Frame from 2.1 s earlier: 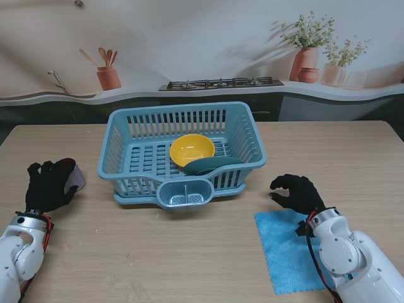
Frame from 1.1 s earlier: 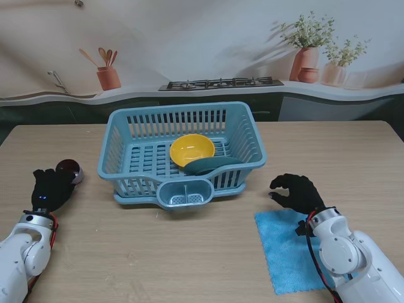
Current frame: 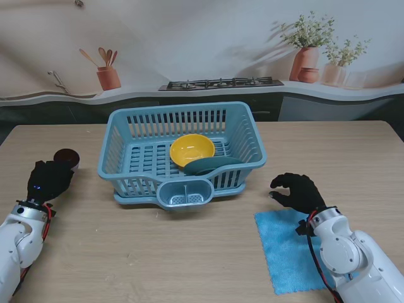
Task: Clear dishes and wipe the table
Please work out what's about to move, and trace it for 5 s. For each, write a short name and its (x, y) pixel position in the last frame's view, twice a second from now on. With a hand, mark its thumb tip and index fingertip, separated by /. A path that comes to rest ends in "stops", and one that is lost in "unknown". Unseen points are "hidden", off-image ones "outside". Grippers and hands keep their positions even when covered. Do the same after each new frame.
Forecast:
purple cup: (66, 163) (67, 157) (70, 150) (73, 144) (86, 136) (99, 127) (114, 120) (133, 119) (143, 121) (149, 125) (151, 127)
left black-gloved robot hand: (73, 172)/(62, 162) (74, 164)/(64, 153) (76, 157)/(67, 143) (79, 150)/(69, 134) (91, 141)/(83, 125) (103, 133)/(97, 115) (116, 125)/(112, 107) (135, 122)/(133, 104) (147, 123)/(146, 107) (154, 125)/(155, 111) (157, 126)/(160, 113)
right black-gloved robot hand: (270, 193)/(271, 186) (271, 191)/(273, 184) (274, 187)/(274, 181) stops

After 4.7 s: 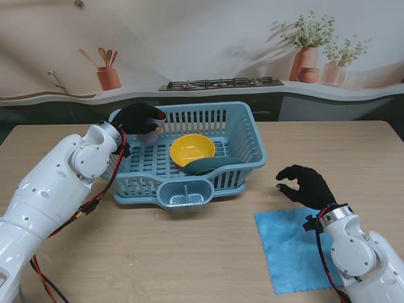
purple cup: (151, 126) (151, 127) (152, 127) (154, 127) (162, 126) (165, 128) (163, 128) (162, 132) (162, 136) (159, 141) (157, 141)
left black-gloved robot hand: (157, 126)/(160, 113) (157, 126)/(160, 113) (158, 125)/(161, 114) (160, 126)/(163, 114) (166, 127)/(171, 114) (170, 129)/(175, 116) (167, 129)/(173, 116) (166, 132)/(172, 119) (167, 135)/(172, 124) (166, 137)/(171, 128) (166, 138)/(169, 130)

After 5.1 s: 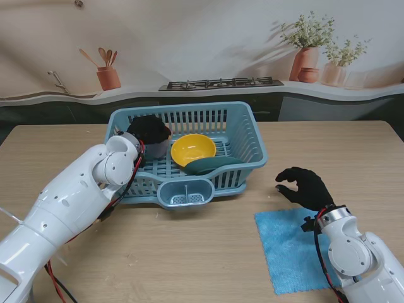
left black-gloved robot hand: (165, 138)/(169, 131) (163, 136)/(166, 129) (161, 129)/(162, 123) (159, 122)/(159, 116) (157, 116)/(155, 109) (133, 123)/(134, 117) (111, 130)/(114, 124) (100, 142)/(101, 135) (94, 160)/(93, 153) (97, 184)/(93, 176) (105, 205)/(101, 198)

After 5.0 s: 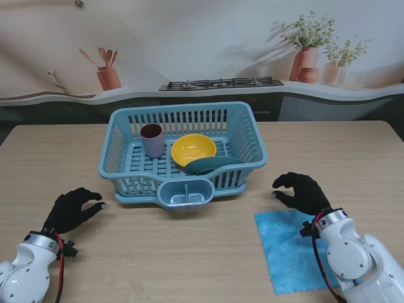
blue cloth: (306, 249) (306, 249) (306, 249) (306, 249) (306, 249) (304, 249) (302, 248) (299, 246) (297, 234) (295, 223) (302, 248)
left black-gloved robot hand: (105, 205)/(101, 198) (110, 210)/(108, 204) (116, 214)/(113, 207) (119, 217)/(116, 210) stops
right black-gloved robot hand: (273, 193)/(273, 186) (278, 196)/(278, 189) (287, 205)/(284, 195) (293, 222)/(287, 207) (294, 242)/(285, 222) (295, 254)/(281, 227) (296, 243)/(279, 225) (294, 238)/(279, 224) (290, 223)/(280, 213) (287, 212)/(280, 203) (303, 235)/(295, 225)

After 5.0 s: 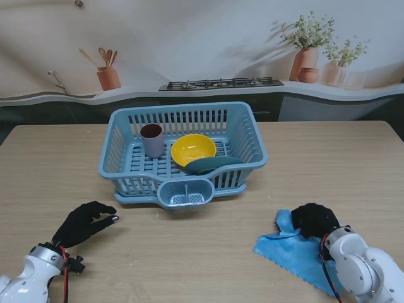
blue cloth: (302, 250) (299, 232) (296, 224) (304, 246) (303, 245) (295, 218) (298, 227) (306, 246) (297, 219) (300, 222) (300, 231)
right black-gloved robot hand: (304, 236)/(295, 226) (294, 219)/(287, 210) (289, 211)/(282, 203) (302, 232)/(294, 223) (301, 230)/(292, 221) (287, 206)/(280, 197) (292, 213)/(285, 205) (308, 233)/(300, 224) (289, 207)/(282, 198) (295, 210)/(288, 201) (294, 218)/(286, 209)

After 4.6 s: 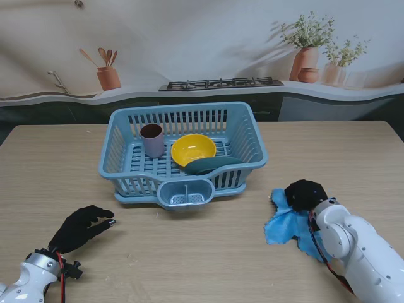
blue cloth: (300, 222) (300, 233) (299, 243) (300, 228) (302, 217) (305, 234) (298, 228) (294, 209) (306, 218) (305, 234) (295, 227)
right black-gloved robot hand: (295, 210)/(288, 201) (293, 220)/(286, 211) (291, 229)/(283, 220) (295, 215)/(288, 206) (300, 205)/(293, 196) (304, 222)/(296, 212) (292, 215)/(284, 206) (287, 197)/(281, 188) (311, 208)/(304, 199) (308, 225)/(299, 214) (292, 217)/(284, 206)

